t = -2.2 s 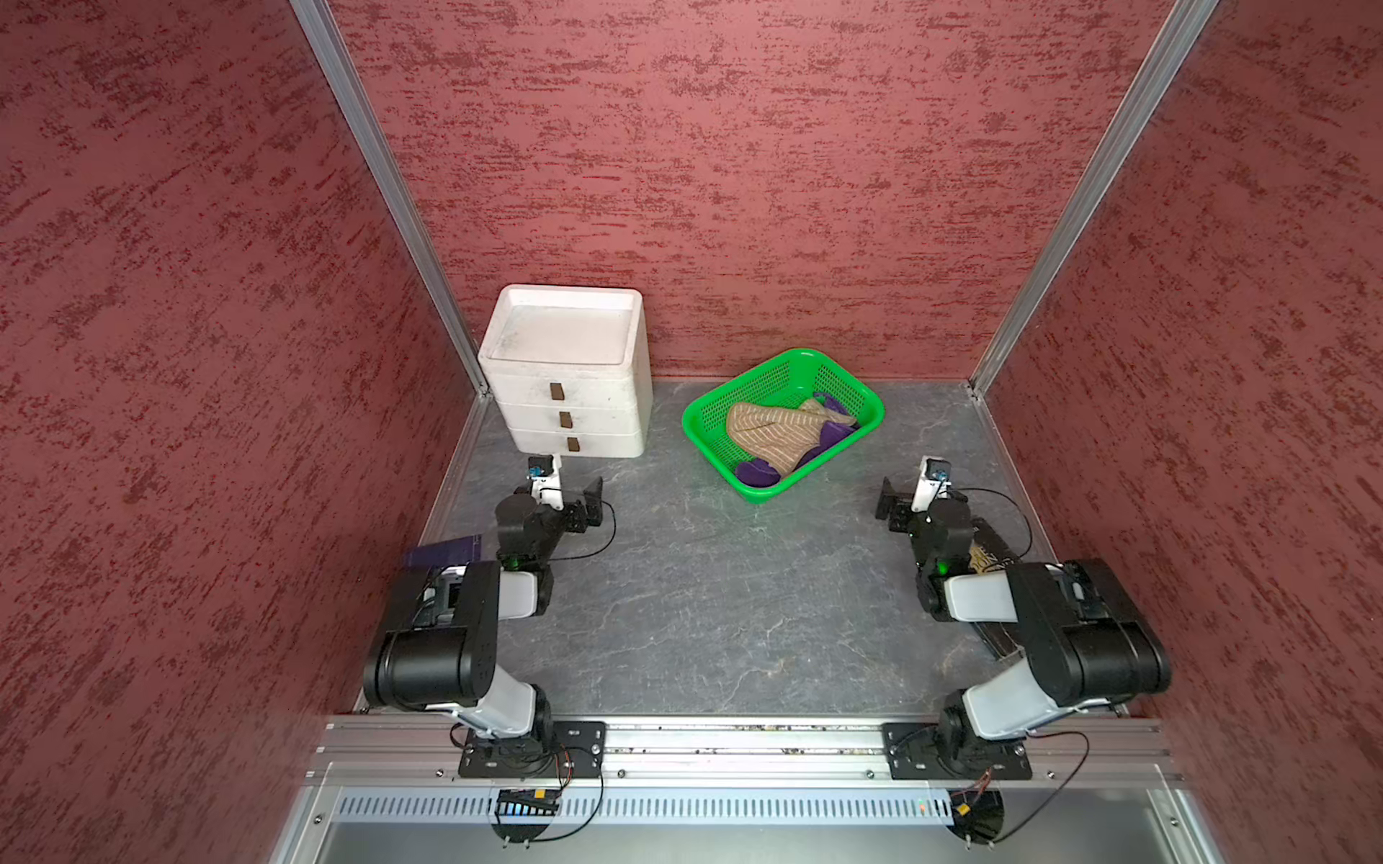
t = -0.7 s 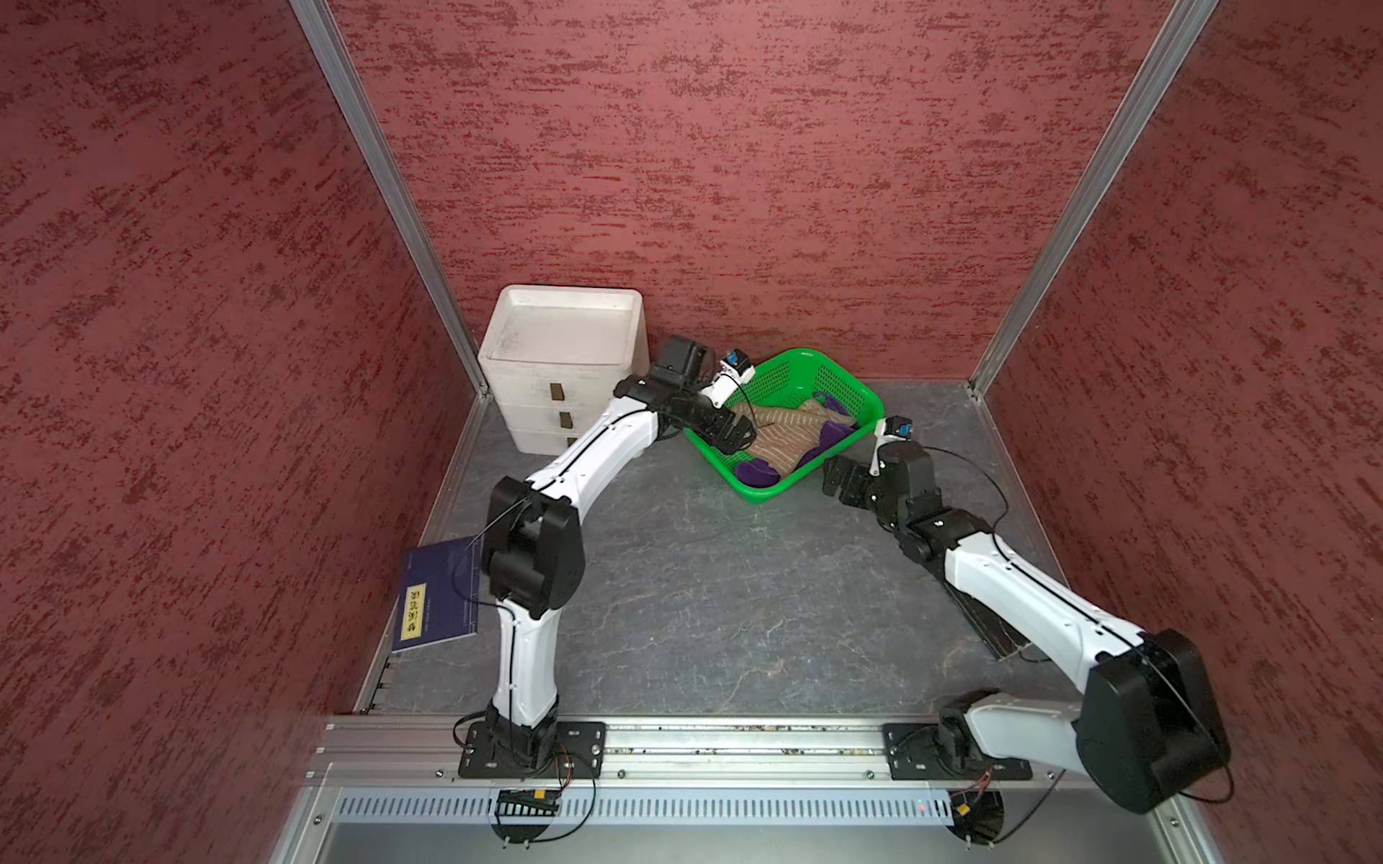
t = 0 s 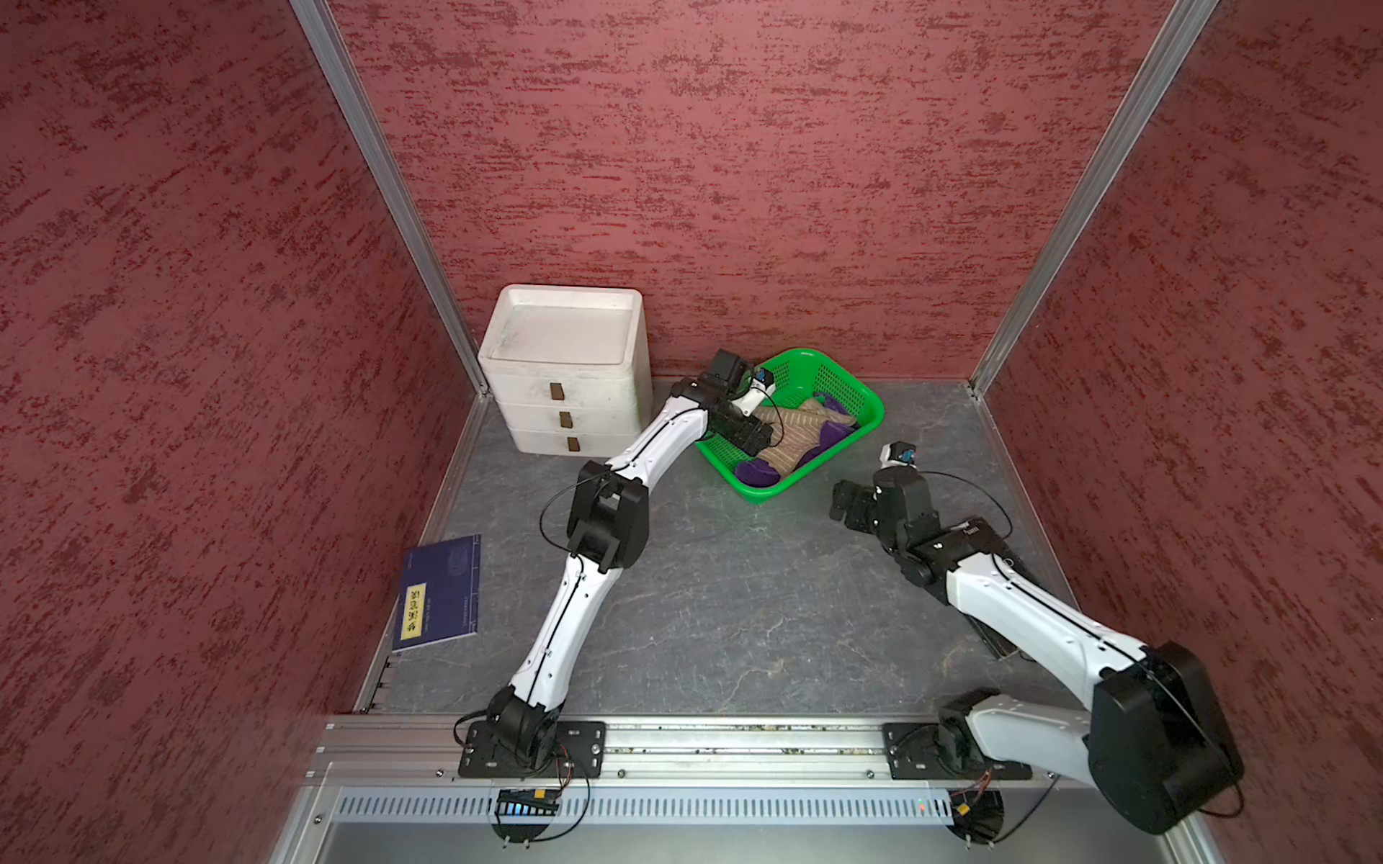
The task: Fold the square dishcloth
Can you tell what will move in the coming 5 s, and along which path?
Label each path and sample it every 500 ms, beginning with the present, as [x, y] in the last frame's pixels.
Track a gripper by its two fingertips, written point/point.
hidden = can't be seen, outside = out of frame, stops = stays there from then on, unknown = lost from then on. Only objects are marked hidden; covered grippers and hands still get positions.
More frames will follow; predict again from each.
tan striped dishcloth: [780, 434] [780, 434] [780, 434] [779, 435] [774, 436] [771, 438] [772, 438] [773, 437] [769, 435] [748, 428] [748, 441]
purple dishcloth: [793, 445] [793, 445] [793, 445] [793, 445] [793, 445] [793, 445] [791, 447] [790, 448] [784, 451] [758, 460] [750, 462]
robot's left gripper: [736, 420]/[767, 443] [743, 442]/[759, 455] [753, 417]/[754, 417] [738, 396]/[759, 413] [656, 431]/[686, 448] [646, 454]/[675, 472] [643, 459]/[672, 480] [637, 463]/[667, 486] [636, 461]/[667, 484] [634, 462]/[664, 488] [644, 448]/[680, 472]
robot's right gripper: [835, 488]/[885, 499] [833, 486]/[882, 498] [832, 487]/[880, 499] [827, 473]/[877, 485] [770, 399]/[816, 403] [783, 428]/[805, 428] [787, 397]/[788, 397] [779, 408]/[823, 411] [791, 418]/[793, 418] [763, 394]/[766, 395] [760, 408]/[763, 407]

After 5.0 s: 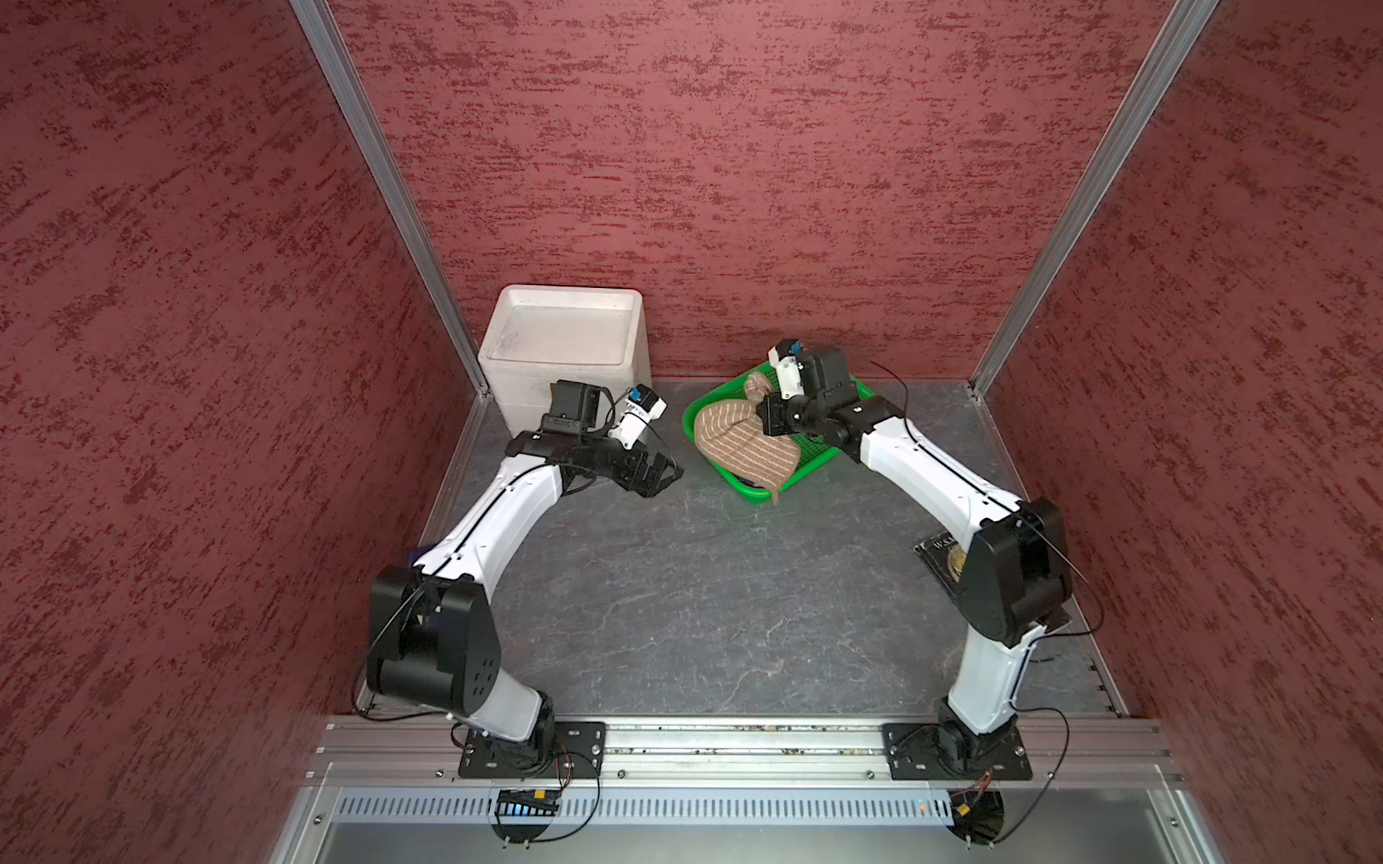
tan striped dishcloth: [748, 441] [746, 453] [727, 483] [695, 526] [668, 561] [656, 569] [644, 578] [641, 581] [638, 579] [639, 563] [646, 577]
robot's left gripper: [644, 448]/[680, 472] [692, 432]/[714, 444] [712, 444]/[712, 445] [714, 455]/[714, 456] [661, 508]/[661, 509] [651, 525]/[651, 527] [641, 538]/[642, 540] [634, 534]/[634, 535] [631, 536]/[631, 538] [614, 522]/[615, 524] [612, 472]/[613, 474]
robot's right gripper: [760, 408]/[763, 407] [751, 430]/[754, 429] [745, 425]/[768, 422] [766, 436]/[809, 426] [724, 571]/[744, 522] [667, 653]/[680, 599] [682, 573]/[682, 572] [671, 608]/[695, 575] [640, 609]/[660, 587] [685, 558]/[687, 556] [716, 501]/[717, 500]

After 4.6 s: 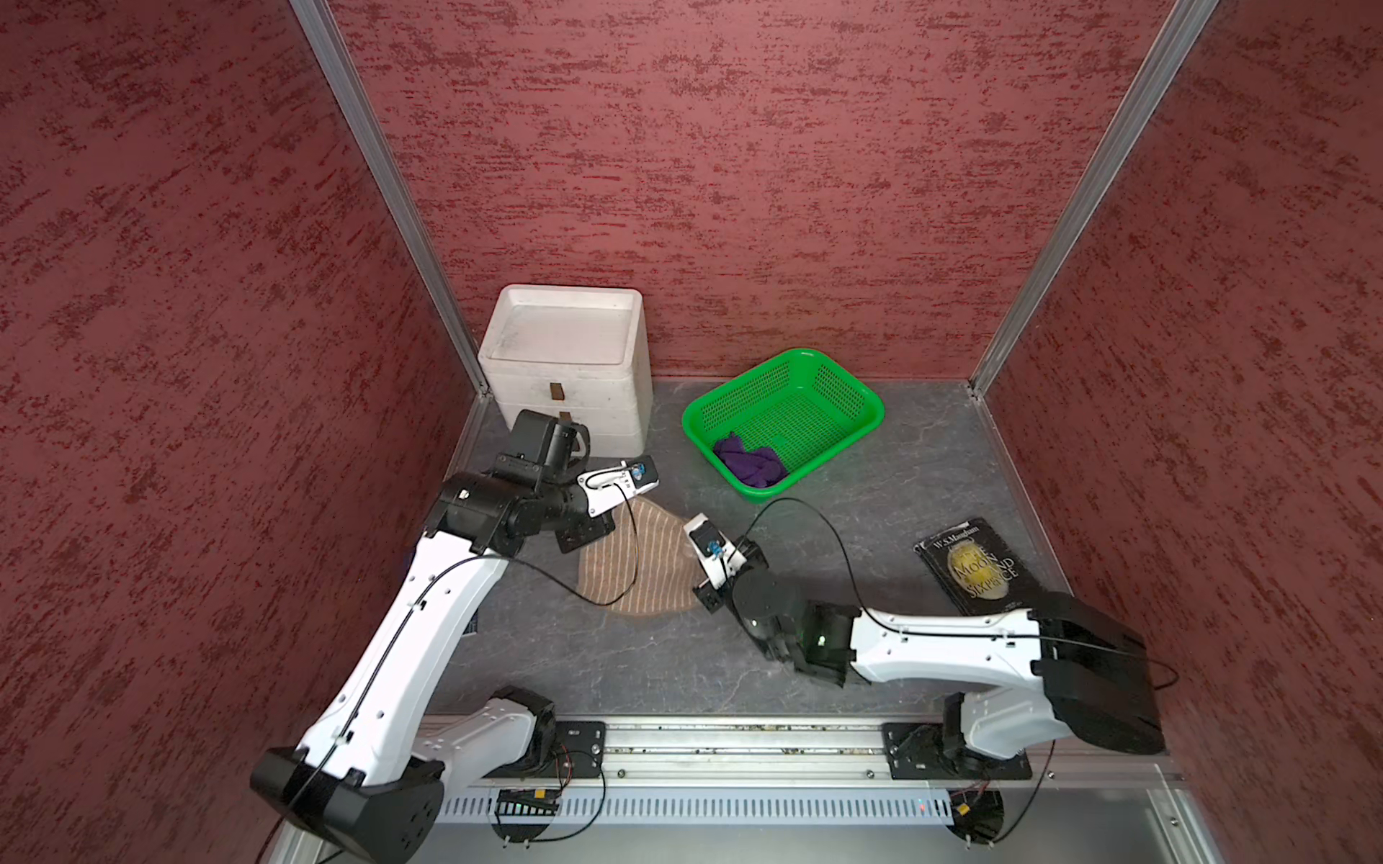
tan striped dishcloth: [640, 559] [648, 582] [656, 604] [660, 602] [662, 583] [663, 563] [675, 546] [689, 554] [675, 563] [654, 570] [644, 569]
robot's left gripper: [610, 505]/[611, 506] [610, 494]/[610, 495] [605, 621]/[605, 623] [598, 596]/[598, 598] [602, 554]/[602, 555] [609, 526]/[609, 527] [630, 497]/[630, 498] [647, 500]/[647, 501] [595, 579]/[595, 580] [612, 534]/[613, 535] [613, 521]/[613, 522]
robot's right gripper: [696, 533]/[697, 532] [715, 518]/[716, 516] [714, 652]/[714, 650] [698, 641]/[698, 640] [700, 599]/[702, 597] [699, 591]/[700, 590] [713, 563]/[714, 562] [731, 570]/[732, 569] [711, 615]/[711, 614] [710, 580]/[711, 579] [706, 570]/[708, 569]

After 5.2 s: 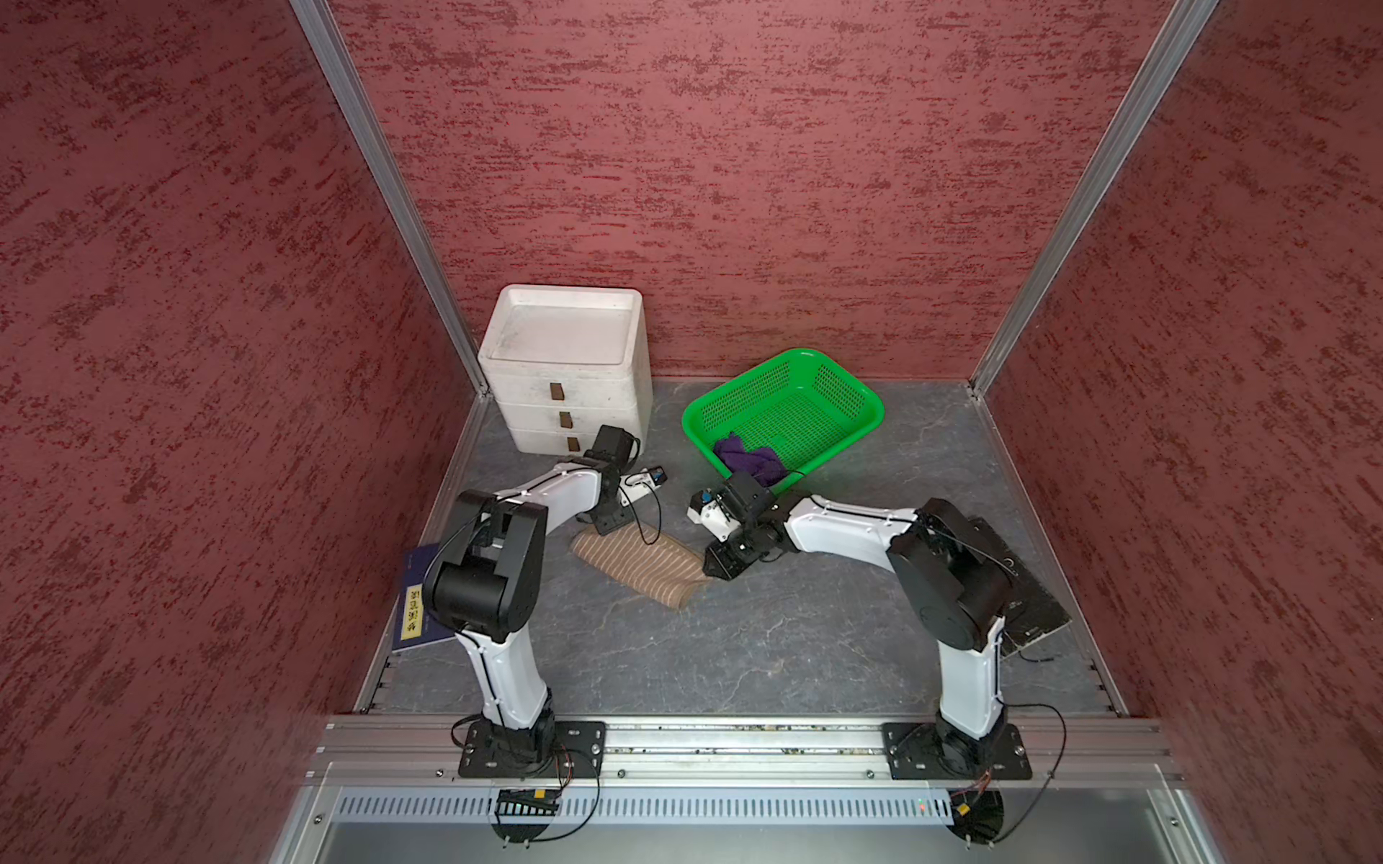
tan striped dishcloth: [642, 566] [643, 567] [660, 566] [700, 562] [702, 566] [704, 564] [704, 561] [698, 569] [680, 607] [680, 604] [687, 589]
robot's left gripper: [602, 497]/[614, 523] [582, 490]/[603, 527] [582, 502]/[600, 537] [656, 464]/[673, 501] [646, 527]/[658, 575] [687, 605]/[683, 651] [703, 599]/[699, 634] [674, 635]/[673, 636] [651, 657]/[651, 659] [655, 618]/[655, 620] [672, 590]/[672, 592]
robot's right gripper: [707, 570]/[716, 563] [672, 572]/[672, 571] [682, 614]/[683, 614] [697, 602]/[698, 602] [672, 517]/[672, 517] [679, 519]/[679, 519] [683, 519]/[684, 519] [685, 533]/[685, 533] [673, 600]/[673, 599] [682, 594]/[682, 594] [689, 581]/[690, 581]

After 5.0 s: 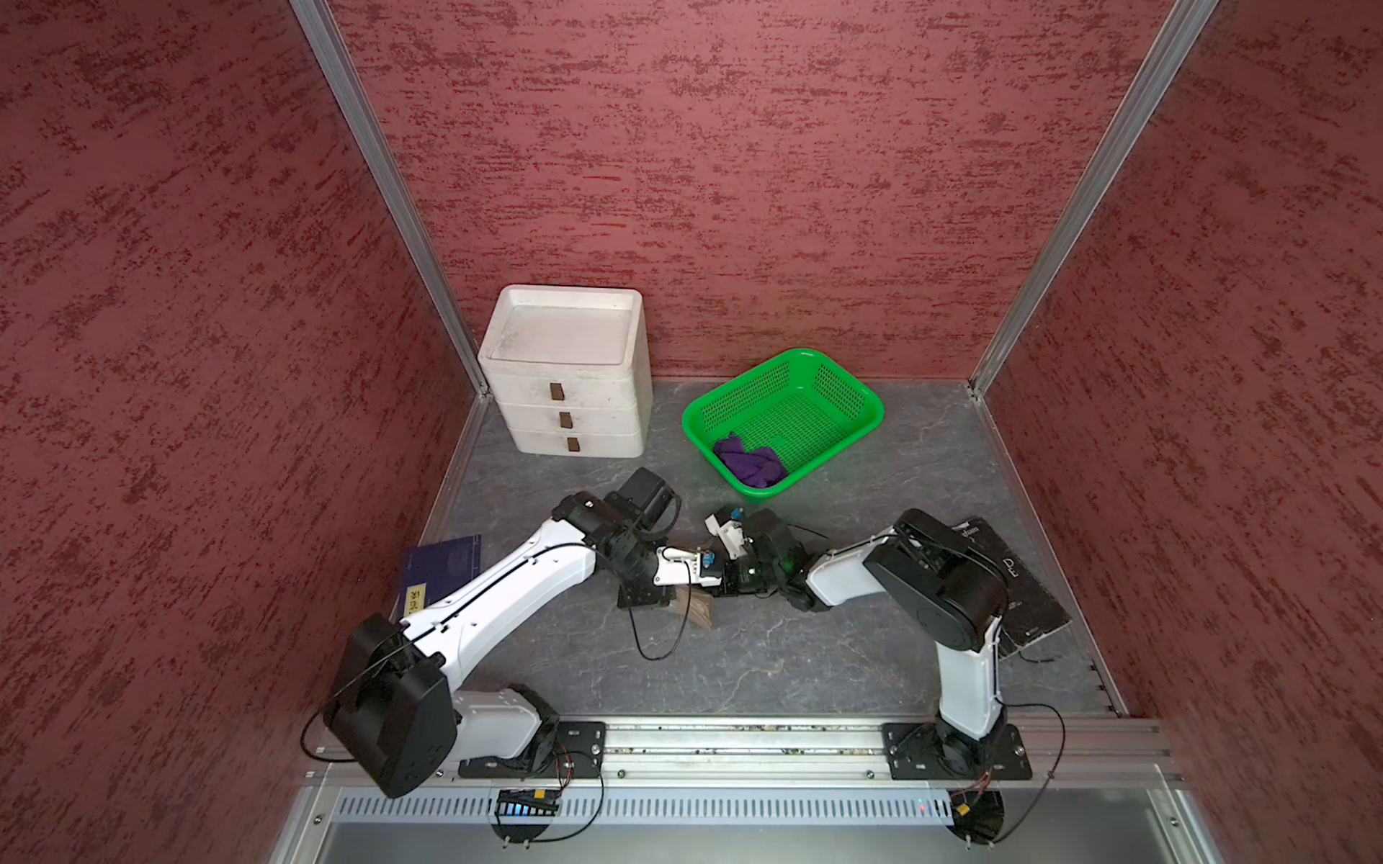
tan striped dishcloth: [687, 590] [685, 583] [687, 580] [687, 571] [687, 562] [685, 557] [685, 555] [685, 555] [687, 561] [610, 553] [585, 550]
robot's left gripper: [671, 594]/[671, 596] [673, 558]/[673, 560] [681, 527]/[686, 560] [669, 512]/[675, 539] [665, 531]/[668, 541] [648, 508]/[658, 532] [598, 479]/[618, 505] [617, 489]/[636, 516] [680, 539]/[690, 570] [607, 531]/[618, 560] [588, 513]/[602, 545]
robot's right gripper: [689, 581]/[689, 581] [707, 583]/[707, 583] [733, 565]/[733, 565] [725, 563]/[725, 563] [691, 570]/[692, 570] [693, 566]/[693, 567] [647, 575]/[647, 575] [675, 508]/[692, 508] [778, 445]/[815, 449] [747, 461]/[777, 461] [752, 454]/[753, 454]

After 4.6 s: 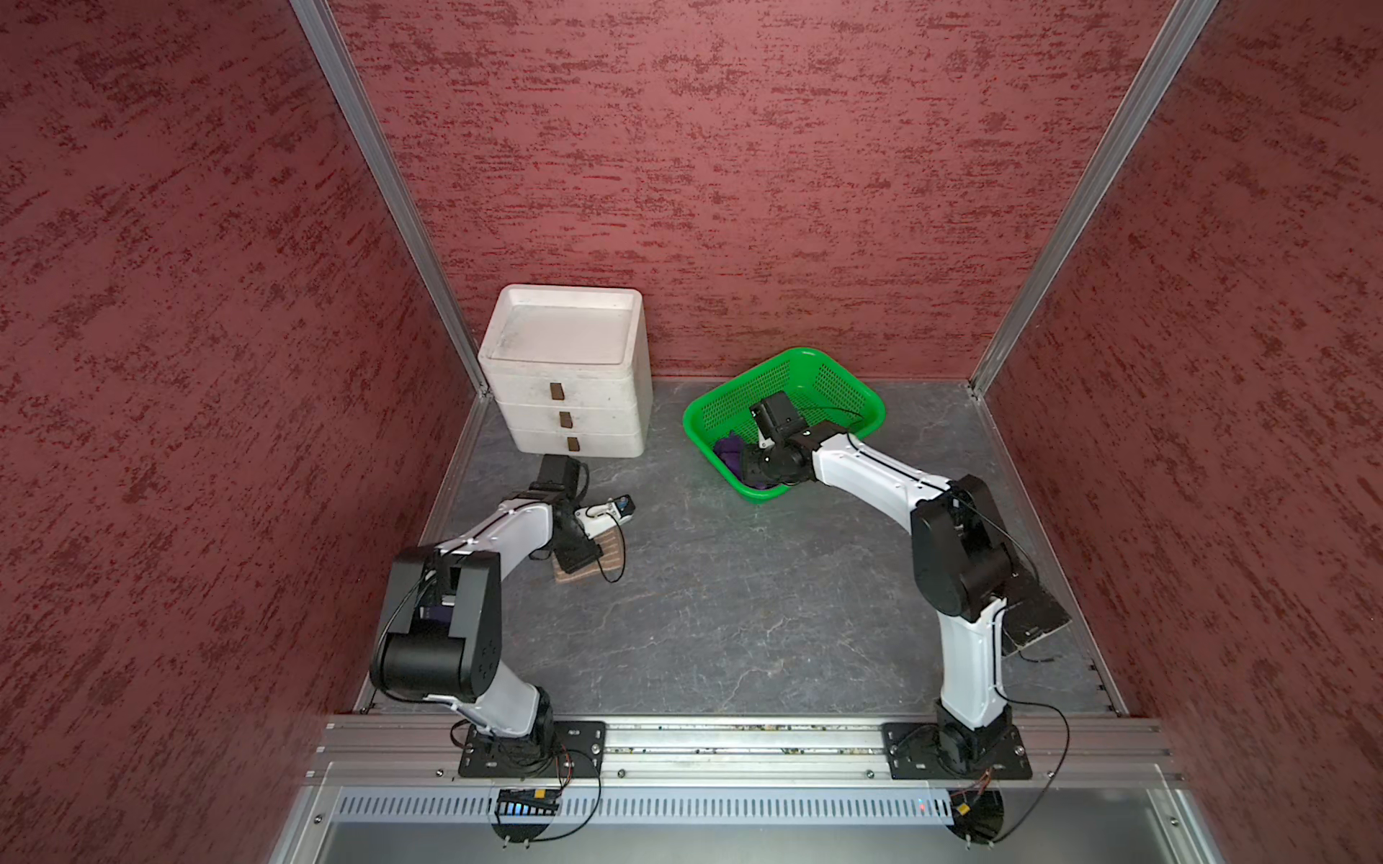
purple dishcloth: [750, 462] [732, 492] [713, 522] [707, 543] [718, 549] [730, 556] [730, 558] [739, 539] [743, 571] [752, 618] [736, 607]
robot's left gripper: [579, 532]/[592, 560] [597, 503]/[613, 536] [624, 484]/[646, 524] [674, 518]/[684, 556] [683, 562]/[683, 562] [664, 528]/[673, 560] [696, 553]/[704, 584] [681, 515]/[681, 516] [650, 607]/[646, 639] [652, 584]/[650, 625] [715, 551]/[716, 582]
robot's right gripper: [745, 467]/[772, 467] [754, 446]/[755, 446] [753, 415]/[754, 414] [721, 506]/[723, 505] [726, 516]/[727, 515] [753, 518]/[755, 517] [735, 518]/[737, 517] [777, 485]/[778, 484] [771, 621]/[782, 612] [766, 618]/[795, 607] [802, 615]/[820, 615]

